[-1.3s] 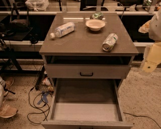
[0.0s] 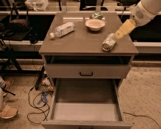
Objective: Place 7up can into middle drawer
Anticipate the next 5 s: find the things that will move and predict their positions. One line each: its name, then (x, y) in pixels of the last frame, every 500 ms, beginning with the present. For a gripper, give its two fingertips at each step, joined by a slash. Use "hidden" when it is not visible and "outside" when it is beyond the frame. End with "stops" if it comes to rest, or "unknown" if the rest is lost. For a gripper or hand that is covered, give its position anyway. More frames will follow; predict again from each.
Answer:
silver and green 7up can: (110, 42) (110, 42) (111, 42) (111, 42) (111, 42) (111, 42) (106, 42) (107, 42) (112, 41) (112, 43) (112, 45)
robot gripper with yellow fingers: (112, 40)/(132, 17) (107, 35)/(131, 25) (102, 34)/(130, 29) (99, 34)/(130, 33) (94, 34)/(127, 35) (92, 40)/(122, 41) (96, 47)/(112, 48) (99, 49)/(113, 50) (103, 48)/(117, 50) (104, 51)/(118, 51) (105, 53)/(118, 53)

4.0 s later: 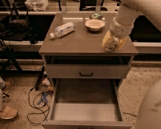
silver and green 7up can: (112, 41) (112, 43) (112, 45) (112, 51) (107, 71) (107, 75) (101, 84) (92, 92) (87, 94) (88, 95) (90, 97)
robot gripper with yellow fingers: (103, 48)/(117, 50) (104, 51)/(118, 51) (105, 53)/(118, 53) (105, 61)/(118, 60) (103, 83)/(115, 79) (103, 87)/(115, 84) (97, 94)/(107, 91) (88, 101)/(97, 99) (83, 103)/(92, 101) (83, 103)/(93, 102) (85, 104)/(95, 104)

